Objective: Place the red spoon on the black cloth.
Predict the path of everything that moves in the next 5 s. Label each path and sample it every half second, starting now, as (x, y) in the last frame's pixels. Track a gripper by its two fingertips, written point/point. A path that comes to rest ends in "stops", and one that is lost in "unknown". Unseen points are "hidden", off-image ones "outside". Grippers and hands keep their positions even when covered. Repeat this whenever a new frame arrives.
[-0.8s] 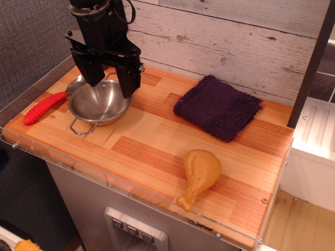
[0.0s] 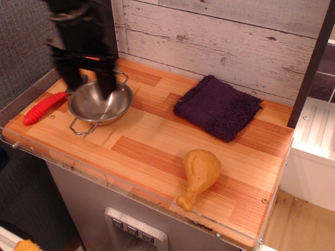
red-handled spoon: (54, 99) (54, 99) (54, 99) (54, 99) (54, 99) (55, 99) (56, 100) (56, 102) (42, 97) (47, 72) (117, 62)
black robot gripper: (75, 88)/(107, 98) (49, 89)/(78, 100) (22, 90)/(48, 102) (16, 96)/(41, 108) (23, 101)/(48, 112) (30, 103)/(53, 116) (33, 108)/(53, 119) (33, 112)/(51, 122) (20, 107)/(37, 116) (28, 86)/(47, 94) (96, 79)/(116, 86)

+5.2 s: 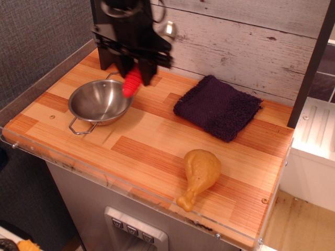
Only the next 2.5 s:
red-handled spoon: (149, 60) (194, 82) (222, 98) (230, 105) (229, 108) (229, 108)
black robot gripper: (126, 77)/(147, 85) (171, 98)/(191, 105) (199, 111)/(220, 118) (203, 112)/(228, 122) (182, 93)/(221, 105) (142, 87)/(180, 97)

